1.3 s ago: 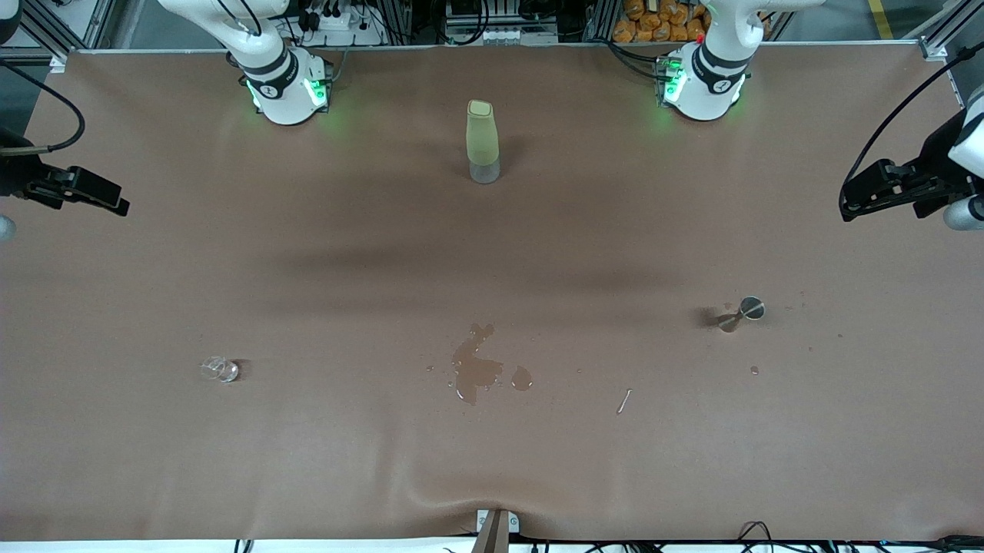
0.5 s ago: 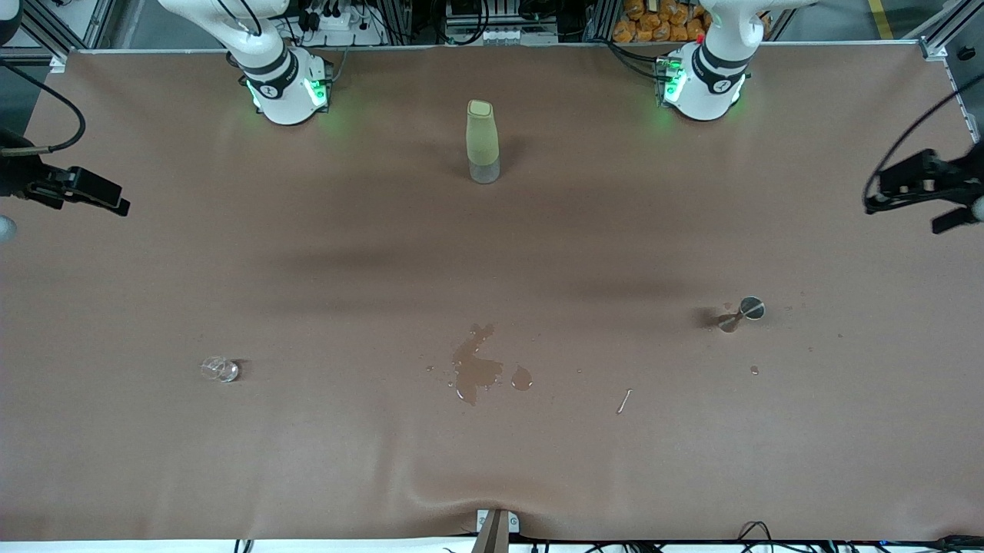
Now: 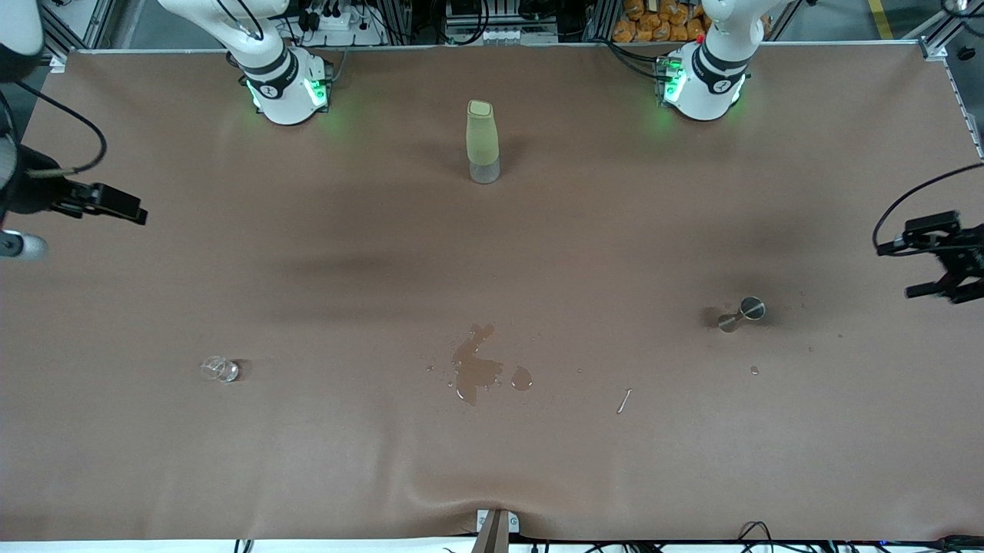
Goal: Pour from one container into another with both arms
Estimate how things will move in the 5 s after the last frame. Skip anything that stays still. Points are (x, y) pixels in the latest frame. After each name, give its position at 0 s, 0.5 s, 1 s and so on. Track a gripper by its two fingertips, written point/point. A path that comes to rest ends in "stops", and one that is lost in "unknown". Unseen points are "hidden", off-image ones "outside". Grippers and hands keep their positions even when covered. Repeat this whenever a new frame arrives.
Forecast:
steel jigger: (741, 315) (741, 315) (741, 315) (741, 315) (741, 315) (741, 315) (741, 315) (740, 315) (732, 320) (693, 338) (644, 360)
robot's left gripper: (880, 250)/(908, 289) (829, 270)/(843, 312) (784, 277)/(795, 318) (754, 285)/(762, 317) (743, 292)/(751, 323) (734, 304)/(741, 329) (731, 308)/(736, 327) (732, 312)/(735, 322) (726, 317)/(729, 326) (678, 346)/(681, 356) (614, 371)/(617, 381)
robot's right gripper: (85, 212)/(144, 218) (140, 252)/(196, 252) (138, 302)/(188, 287) (112, 325)/(144, 295) (121, 341)/(140, 300) (152, 356)/(167, 315) (181, 371)/(198, 331) (179, 384)/(201, 344) (191, 382)/(213, 344) (200, 387)/(223, 350) (214, 392)/(237, 354)

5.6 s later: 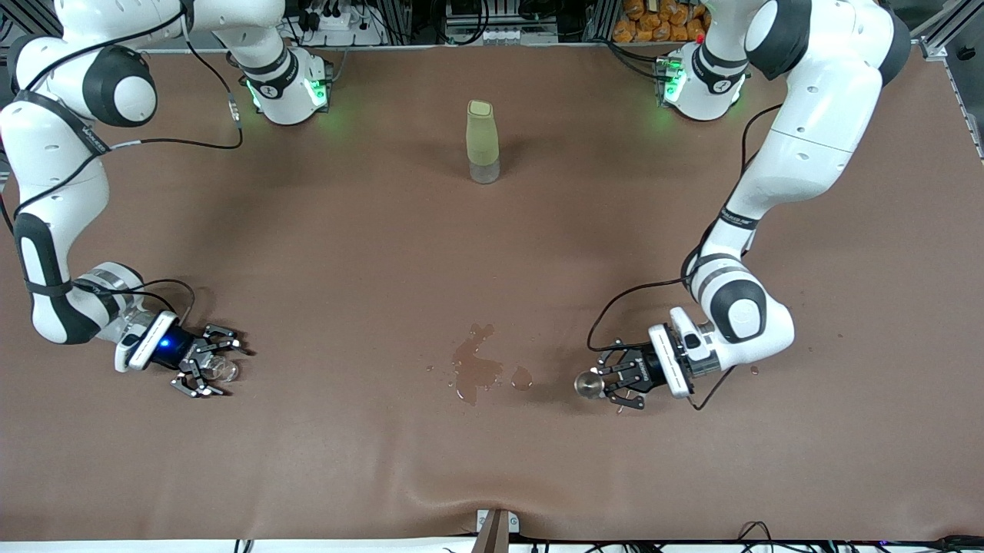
small clear glass: (220, 370) (226, 367) (232, 365) (229, 362) (198, 359) (169, 355) (177, 361) (224, 363) (273, 358) (353, 351) (405, 350)
steel jigger: (586, 386) (564, 374) (542, 362) (519, 352) (492, 347) (464, 340) (447, 332) (450, 339) (456, 348) stops
robot's left gripper: (581, 383)/(585, 393) (568, 381)/(572, 392) (542, 365)/(545, 377) (509, 350)/(511, 362) (475, 345)/(477, 356) (462, 341)/(465, 352) (442, 332)/(444, 343) (444, 342)/(447, 354) (448, 349)/(452, 360) (455, 355)/(459, 366) (455, 356)/(459, 366)
robot's right gripper: (225, 393)/(247, 356) (242, 385)/(251, 368) (251, 379)/(254, 374) (266, 374)/(268, 369) (240, 375)/(243, 369) (200, 365)/(203, 359) (204, 367)/(205, 360) (268, 363)/(268, 356) (307, 351)/(306, 344) (398, 343)/(397, 336) (451, 339)/(451, 333)

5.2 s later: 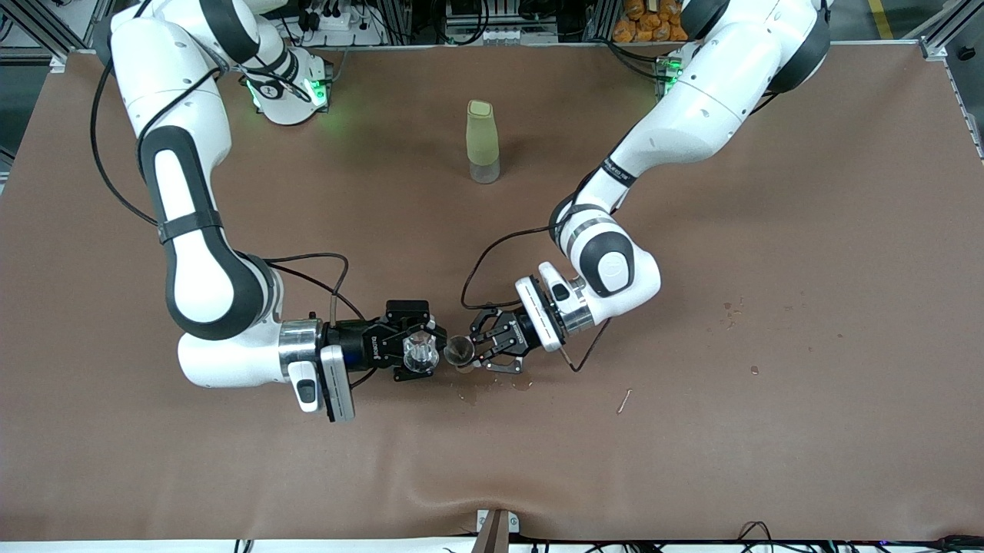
small clear glass: (420, 350) (420, 341) (421, 331) (428, 328) (438, 327) (440, 328) (440, 329) (440, 330) (442, 330) (444, 332) (420, 344)
robot's right gripper: (460, 339)/(460, 332) (462, 329)/(461, 323) (462, 314)/(462, 309) (465, 311)/(464, 307) (481, 309)/(480, 305) (480, 309)/(480, 305) (480, 309)/(480, 306) stops

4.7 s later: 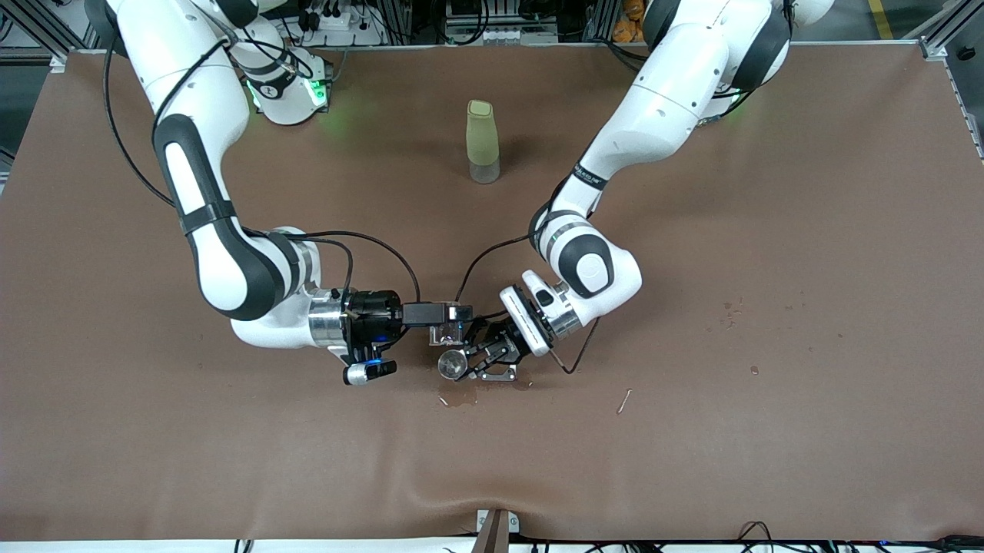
small clear glass: (446, 332) (401, 352) (338, 372) (227, 383) (197, 381) (207, 379) (196, 385) (193, 391) (206, 395) stops
steel jigger: (454, 366) (468, 378) (498, 389) (584, 388) (666, 353) (719, 322) (733, 309) stops
robot's left gripper: (449, 369)/(454, 379) (451, 371)/(456, 380) (483, 394)/(489, 404) (580, 387)/(583, 398) (653, 347)/(655, 358) (721, 311)/(722, 321) (721, 304)/(722, 313) (722, 300)/(723, 310) (729, 286)/(732, 318) (777, 270)/(775, 310) (830, 270)/(831, 309)
robot's right gripper: (487, 311)/(486, 311) (475, 321)/(474, 320) (385, 365)/(383, 362) (254, 382)/(253, 378) (237, 383)/(237, 378) (241, 386)/(243, 381) (218, 397)/(222, 392) (215, 412)/(219, 407) (219, 419)/(229, 408) (193, 432)/(224, 397) (162, 429)/(191, 391)

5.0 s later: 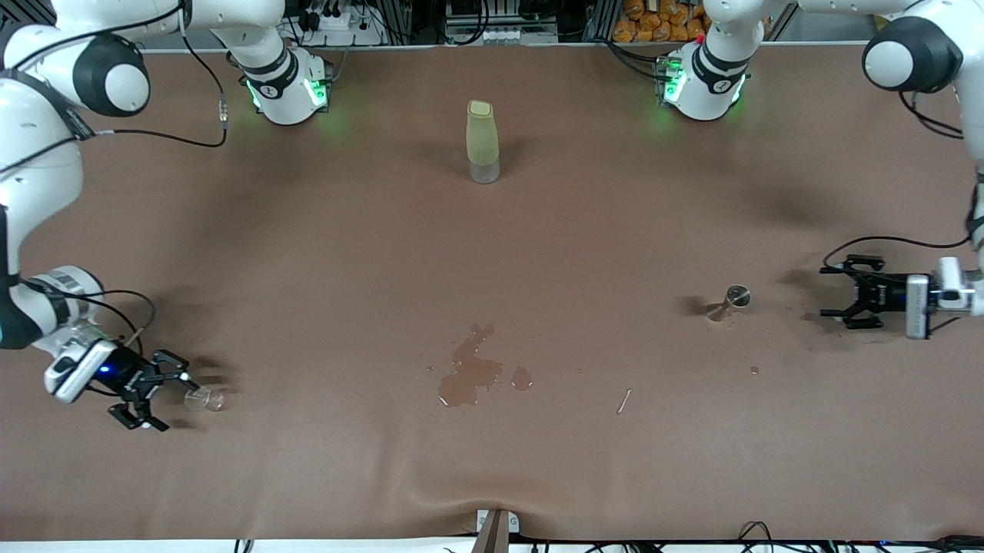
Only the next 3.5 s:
robot's left gripper: (824, 270)/(825, 309) (876, 268)/(888, 306) (885, 246)/(932, 272) (842, 229)/(906, 236) (864, 205)/(930, 206) (861, 182)/(925, 178) (872, 179)/(936, 172) (874, 176)/(939, 169)
robot's right gripper: (166, 429)/(195, 392) (141, 417)/(164, 379) (119, 406)/(147, 369) (102, 364)/(133, 327) (51, 297)/(100, 264) (37, 240)/(98, 223) (58, 217)/(115, 217) (50, 205)/(107, 207)

